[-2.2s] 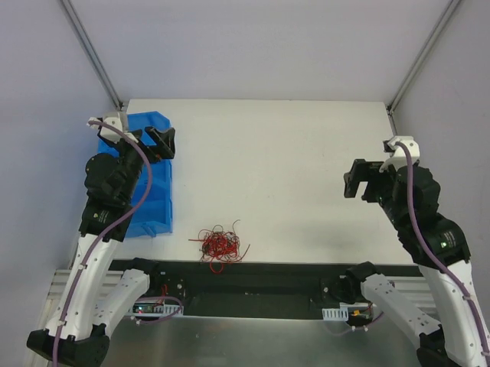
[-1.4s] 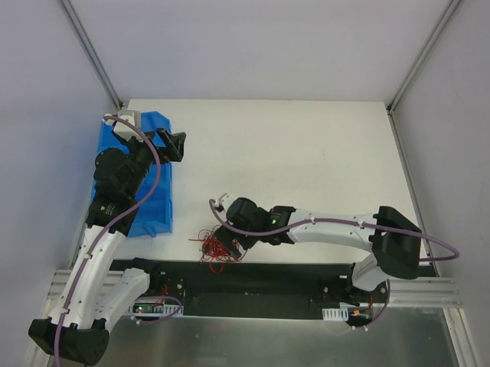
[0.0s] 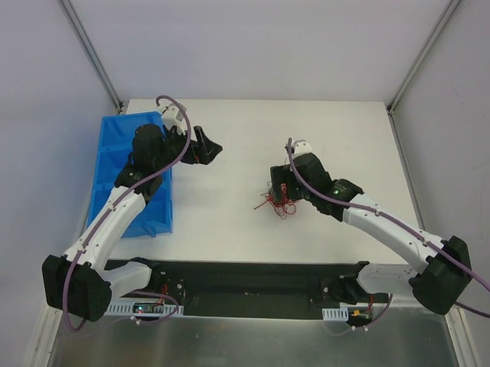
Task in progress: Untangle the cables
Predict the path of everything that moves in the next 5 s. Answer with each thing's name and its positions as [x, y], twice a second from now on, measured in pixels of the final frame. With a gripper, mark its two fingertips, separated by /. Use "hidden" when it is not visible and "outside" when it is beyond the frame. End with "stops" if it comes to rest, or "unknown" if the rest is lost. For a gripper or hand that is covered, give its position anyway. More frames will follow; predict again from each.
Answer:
tangled bundle of dark and red cables: [281, 196] [282, 194] [283, 193] [283, 192] [283, 192] [281, 194] [284, 188] [293, 186] [292, 187] [277, 190] [268, 191]
thin red cable: [281, 200] [281, 198] [282, 197] [282, 196] [281, 196] [279, 198] [279, 191] [261, 173] [247, 157] [253, 149] [261, 147]
short red cable: [279, 200] [279, 198] [279, 197] [279, 196] [279, 196] [278, 196] [281, 192] [292, 190] [292, 191] [277, 195] [266, 195]
long red cable: [283, 201] [283, 199] [283, 198] [283, 196] [283, 196] [281, 197] [284, 191] [293, 188] [292, 189] [277, 193] [268, 193]
robot's left gripper: [201, 143]/[221, 146] [239, 163]/[254, 169] [260, 186]/[273, 190] [255, 199]/[268, 195] [258, 201]/[269, 192] [264, 194]/[264, 194] [275, 186]/[275, 186] [239, 138]/[239, 138] [223, 125]/[223, 125] [250, 100]/[250, 100] [258, 95]/[258, 95]
robot's right gripper: [274, 190]/[299, 184] [297, 188]/[305, 188] [289, 205]/[297, 204] [285, 205]/[294, 205] [285, 205]/[294, 205] [282, 207]/[295, 206] [278, 199]/[289, 201] [316, 193]/[327, 197] [309, 194]/[329, 198] [281, 194]/[302, 189] [263, 192]/[280, 186]

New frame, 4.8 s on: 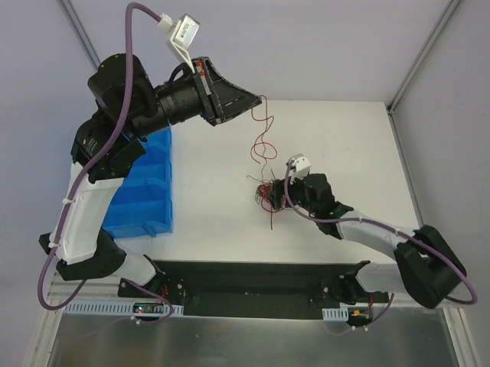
tangled bundle of dark and red cables: [269, 193] [281, 184] [303, 177] stops
thin red cable: [263, 149] [221, 146] [188, 151] [231, 171] [232, 195] [233, 219] [235, 221] [235, 221] [200, 217] [150, 212] [142, 211]
short red cable: [269, 199] [278, 188] [300, 180] [300, 180] [299, 179] [299, 179] [298, 179] stops
long red cable: [270, 196] [280, 186] [300, 177] stops
robot's left gripper: [261, 97]/[261, 97] [215, 95]/[215, 95] [171, 101]/[171, 101] [221, 148]/[222, 148] [226, 181]/[226, 181] [244, 204]/[245, 204] [234, 205]/[258, 213] [241, 208]/[251, 211] [228, 194]/[228, 194] [142, 185]/[142, 185] [132, 196]/[132, 196]
robot's right gripper: [266, 193]/[285, 185] [287, 181]/[300, 181] [318, 185]/[327, 187] [314, 186]/[324, 188] [312, 186]/[322, 188] [309, 187]/[319, 189] [307, 187]/[317, 189] [306, 188]/[316, 190] stops

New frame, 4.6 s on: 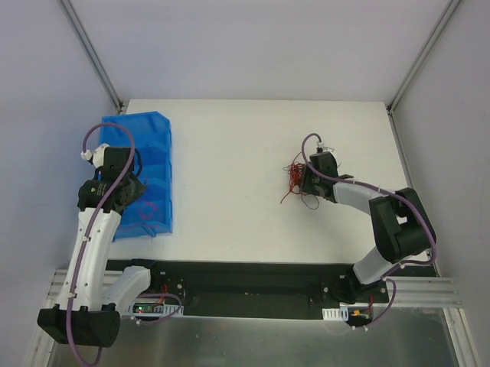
tangled bundle of dark and red cables: [302, 180] [302, 180] [302, 180] [302, 180] [298, 180] [281, 184] [269, 188] [269, 188] [270, 188] [279, 188] [295, 186]
short red cable: [295, 178] [295, 178] [295, 178] [294, 178] [291, 178] [275, 182] [262, 187] [262, 187] [263, 189] [266, 186] [262, 170]
long red cable: [298, 177] [298, 177] [298, 177] [297, 177] [294, 177] [278, 181] [265, 186] [265, 186] [265, 187] [272, 189] [286, 189]
robot's left gripper: [135, 192]/[135, 192] [132, 193]/[132, 192] [125, 170]/[125, 170] [133, 199]/[136, 195] [127, 194]/[145, 173] [222, 198]/[237, 195] [253, 194]/[265, 193] [252, 192]/[262, 192] [257, 193]/[257, 193] [263, 191]/[263, 191] [236, 144]/[236, 144]
robot's right gripper: [303, 187]/[313, 189] [302, 186]/[312, 189] [302, 186]/[312, 189] [302, 186]/[312, 189] [300, 187]/[309, 188] [273, 193]/[277, 193] [268, 192]/[275, 192] [269, 191]/[277, 191] [270, 192]/[280, 192] [278, 190]/[289, 190] [317, 186]/[329, 189]

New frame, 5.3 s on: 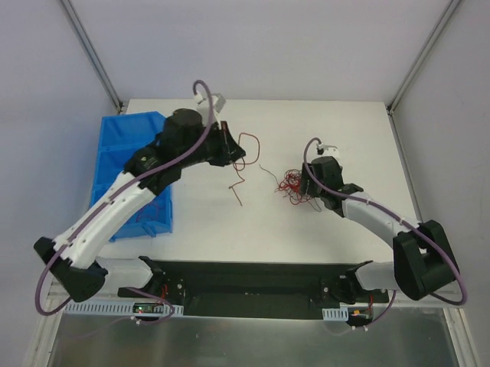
short red cable: [243, 160] [251, 177] [259, 194] [256, 203] [249, 210] [242, 217] [239, 212] [237, 208] [221, 194] [155, 189] [146, 204]
robot's left gripper: [245, 153]/[245, 153] [242, 205]/[242, 205] [249, 190]/[250, 190] [233, 162]/[234, 162] [243, 201]/[243, 201] [245, 214]/[255, 217] [234, 207]/[251, 213] [240, 212]/[242, 213] [211, 178]/[211, 178] [148, 185]/[148, 185] [135, 207]/[136, 207]
robot's right gripper: [303, 185]/[323, 186] [274, 195]/[295, 187] [264, 194]/[285, 186] [291, 188]/[311, 188] [288, 187]/[308, 187] [287, 188]/[307, 188] stops

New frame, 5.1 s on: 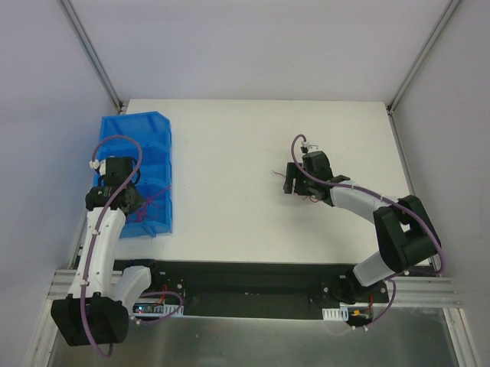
tangled bundle of dark and red cables: [302, 184] [302, 184] [302, 184] [298, 188] [284, 194] [269, 200] [268, 200] [270, 197] [285, 191] [305, 192] [311, 190]
long red cable: [304, 189] [304, 189] [304, 189] [298, 192] [278, 198] [257, 204] [257, 204] [261, 202] [268, 184] [249, 160] [198, 150]
robot's left gripper: [133, 206]/[133, 206] [117, 215]/[135, 202] [130, 207]/[151, 191] [199, 194]/[217, 191] [211, 196]/[229, 192] [238, 200]/[247, 199] [246, 207]/[246, 207] [250, 198]/[250, 198] [232, 156]/[232, 156] [200, 145]/[200, 145] [128, 129]/[128, 129]
robot's right gripper: [285, 187]/[304, 188] [285, 187]/[304, 188] [285, 189]/[303, 190] [274, 192]/[286, 191] [251, 201]/[264, 193] [262, 196]/[271, 193] [259, 195]/[270, 191] [254, 195]/[269, 190] [290, 187]/[304, 187] [306, 187]/[324, 190] [307, 189]/[326, 194]

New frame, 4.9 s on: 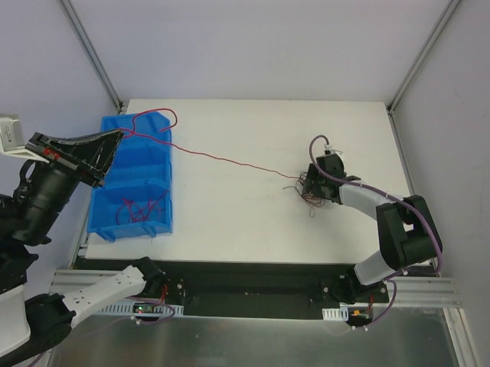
tangled bundle of dark and red cables: [310, 190] [317, 187] [315, 187] [306, 189] [305, 189] [304, 190] [303, 190] [309, 187] [319, 184] stops
long red cable: [199, 150] [195, 149] [203, 152] [261, 199] [262, 202] [262, 204] [260, 209] [252, 210] [222, 219] [232, 217] [239, 217]
robot's left gripper: [124, 127]/[125, 127] [107, 123]/[107, 123] [120, 132]/[120, 132] [237, 189]/[237, 189] [262, 198]/[263, 198] [262, 195]/[275, 200] [273, 203]/[278, 205] [252, 200]/[252, 200] [232, 202]/[232, 202] [243, 211]/[246, 212] [218, 220]/[245, 223]
robot's right gripper: [308, 189]/[327, 194] [315, 186]/[334, 194] [313, 185]/[332, 193] [302, 186]/[320, 192] [299, 187]/[317, 192] [298, 187]/[316, 192] [298, 187]/[316, 192] [307, 185]/[324, 192] [321, 185]/[336, 193] stops

